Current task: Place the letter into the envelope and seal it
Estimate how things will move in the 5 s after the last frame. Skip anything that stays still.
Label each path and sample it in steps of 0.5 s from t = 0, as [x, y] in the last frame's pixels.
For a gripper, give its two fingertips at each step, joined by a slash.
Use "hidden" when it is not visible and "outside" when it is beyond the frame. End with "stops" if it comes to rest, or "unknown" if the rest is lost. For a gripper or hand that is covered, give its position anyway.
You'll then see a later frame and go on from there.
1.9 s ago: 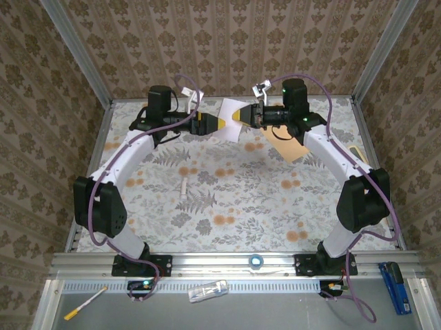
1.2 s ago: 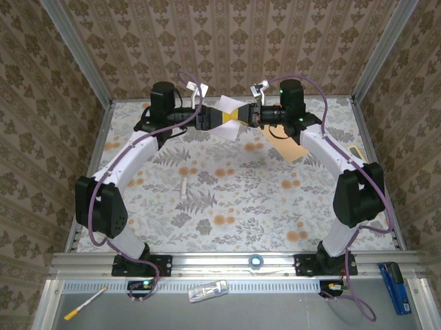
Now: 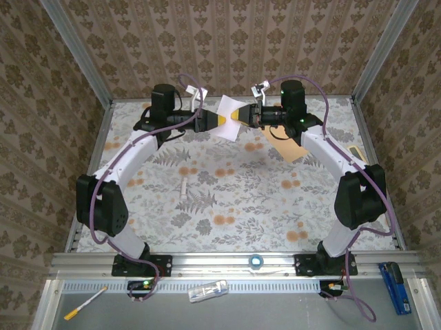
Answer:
white folded letter: [229, 118] [225, 113] [225, 102] [227, 99] [229, 101] [228, 106] [227, 111] [227, 114] [226, 112] [226, 109] [226, 107]
robot's left gripper: [224, 120]/[225, 120] [219, 115]/[219, 115] [220, 104]/[220, 104] [223, 103]/[223, 103] [226, 104]/[226, 104] [226, 103]/[226, 103] [219, 102]/[221, 101] [220, 101]/[220, 101] [218, 98]/[218, 98] [217, 99]/[220, 97] [219, 106]/[220, 106]
robot's right gripper: [232, 116]/[232, 117] [236, 110]/[243, 117] [245, 118]/[251, 125] [240, 114]/[243, 120] [233, 108]/[234, 113] [234, 110]/[234, 110] [234, 121]/[234, 121] [232, 123]/[233, 123] [233, 124]/[233, 125] [233, 124]/[233, 124] [233, 121]/[233, 121]

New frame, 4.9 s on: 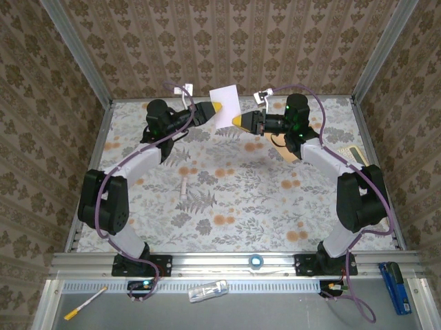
white folded letter: [226, 107] [228, 108] [230, 109] [230, 110] [233, 120] [216, 156] [216, 158] stops
robot's left gripper: [219, 106]/[220, 105] [221, 107]/[221, 107] [225, 109]/[225, 109] [224, 107]/[225, 107] [210, 111]/[217, 108] [184, 122]/[199, 119] [179, 136]/[193, 132] [180, 135]/[193, 131] [178, 131]/[192, 126] [181, 128]/[195, 123] [180, 124]/[194, 119]
robot's right gripper: [233, 122]/[233, 122] [234, 114]/[236, 118] [236, 110]/[237, 113] [236, 112]/[236, 112] [238, 121]/[238, 121] [220, 155]/[221, 155] [217, 158]/[222, 162] [221, 151]/[235, 160] [270, 118]/[288, 127] [290, 125]/[309, 129] [294, 124]/[310, 127]

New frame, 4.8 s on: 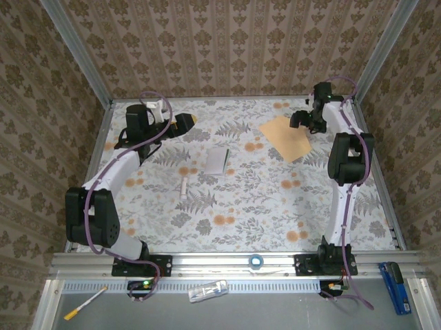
tan envelope: [285, 139] [285, 139] [284, 139] [281, 139] [278, 140] [267, 154] [263, 169] [260, 174] stops
robot's left gripper: [180, 124]/[194, 119] [179, 124]/[194, 119] [179, 125]/[194, 120] [180, 125]/[194, 120] [179, 126]/[193, 121] [179, 128]/[192, 123] [178, 126]/[192, 122] [180, 130]/[194, 126] [180, 131]/[194, 126] [167, 136]/[184, 127] [160, 139]/[177, 129]
robot's right gripper: [294, 126]/[312, 129] [294, 126]/[307, 128] [296, 128]/[302, 129] [295, 137]/[296, 137] [294, 135]/[294, 135] [282, 147]/[282, 147] [279, 168]/[279, 168] [276, 171]/[276, 171] [274, 169]/[285, 173] [253, 135]/[268, 141] [221, 155]/[235, 163]

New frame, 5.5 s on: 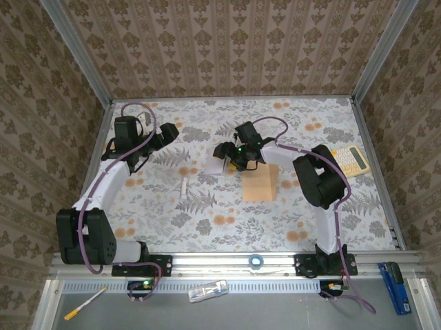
white folded letter: [216, 162] [212, 161] [207, 160] [203, 150] [198, 132] [198, 131] [199, 127] [202, 124] [204, 122] [207, 120] [237, 137]
robot's left gripper: [160, 141]/[176, 131] [160, 141]/[177, 131] [162, 141]/[178, 131] [175, 143]/[188, 138] [186, 144]/[194, 139] [191, 137]/[192, 136] [192, 131]/[193, 131] [199, 126]/[199, 126] [200, 127]/[200, 127] [198, 127]/[200, 125] [193, 127]/[209, 124]
robot's right gripper: [215, 157]/[228, 165] [214, 158]/[223, 165] [214, 159]/[214, 159] [208, 143]/[209, 143] [204, 134]/[204, 134] [203, 134]/[203, 134] [213, 133]/[220, 143] [211, 128]/[214, 136] [211, 124]/[212, 128] [213, 125]/[213, 125] [241, 138]/[242, 138]

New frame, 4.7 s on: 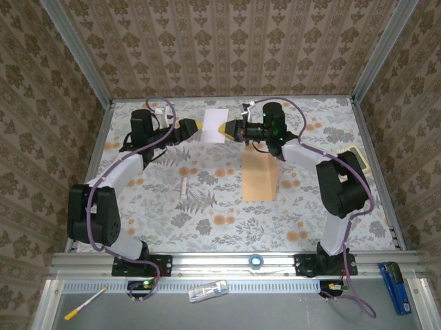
white folded letter: [214, 126] [252, 144] [271, 160] [275, 166] [278, 169] [277, 170] [276, 172] [275, 174] [271, 173] [267, 173] [265, 172]
robot's left gripper: [192, 132]/[201, 126] [202, 126]/[221, 126] [228, 147]/[246, 148] [245, 152]/[245, 152] [244, 159]/[244, 159] stops
robot's right gripper: [220, 129]/[220, 130] [256, 147]/[256, 147] [274, 162]/[274, 163] [278, 167]/[278, 167] [280, 169]/[280, 169] [279, 171]/[279, 171] [280, 175]/[281, 175] [279, 176]/[280, 176] [277, 175]/[277, 175] [272, 176]/[273, 176] [269, 174]/[269, 174]

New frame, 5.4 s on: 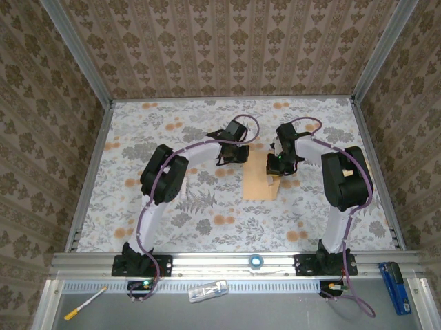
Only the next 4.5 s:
robot's right gripper: [269, 174]/[269, 174] [272, 173]/[275, 173] [272, 172]/[278, 173] [275, 172]/[277, 172] [275, 172]/[276, 172] [273, 172]/[274, 172] [268, 174]/[269, 174] [265, 173]/[266, 173] [265, 173]/[269, 174] [270, 166]/[276, 168]

